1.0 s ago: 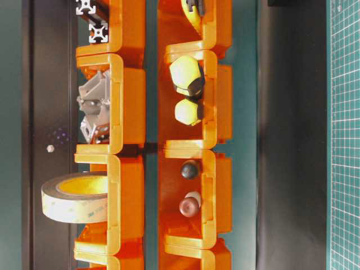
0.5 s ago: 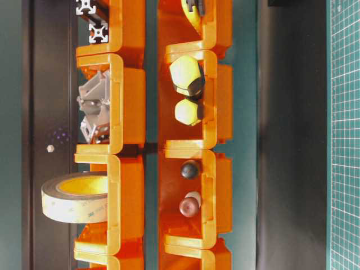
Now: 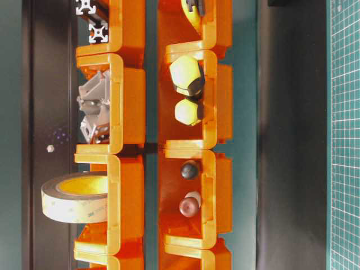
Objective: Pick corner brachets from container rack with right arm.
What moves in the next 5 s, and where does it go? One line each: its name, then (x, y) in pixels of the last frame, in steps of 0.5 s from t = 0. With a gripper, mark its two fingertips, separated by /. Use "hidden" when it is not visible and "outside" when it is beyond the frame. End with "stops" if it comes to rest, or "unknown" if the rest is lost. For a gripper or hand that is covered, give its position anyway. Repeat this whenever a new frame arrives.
silver corner bracket: (94, 106) (94, 106) (94, 106) (94, 107) (95, 108) (96, 109) (98, 113) (101, 120) (100, 117) (88, 119) (79, 119)
black two-finger gripper: outside outside (8, 58)/(6, 60) (38, 83)/(35, 86) (65, 90)/(62, 93) (93, 97)/(89, 101) (105, 105)/(101, 109) (108, 113)/(105, 118) (109, 109)/(105, 113) (95, 110)/(91, 113) (87, 110)/(83, 114)

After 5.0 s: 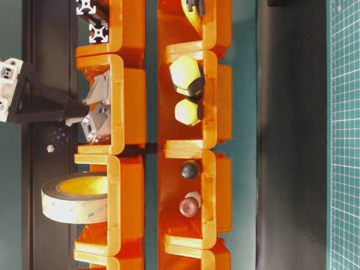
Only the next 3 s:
silver corner bracket: (80, 119) (34, 106) hidden (59, 35) (232, 82) (295, 120) hidden
black two-finger gripper: (89, 110)/(85, 114) (41, 99)/(37, 102) outside (71, 25)/(63, 29) (248, 64)/(234, 74) (321, 106)/(300, 115) (330, 105)/(293, 115)

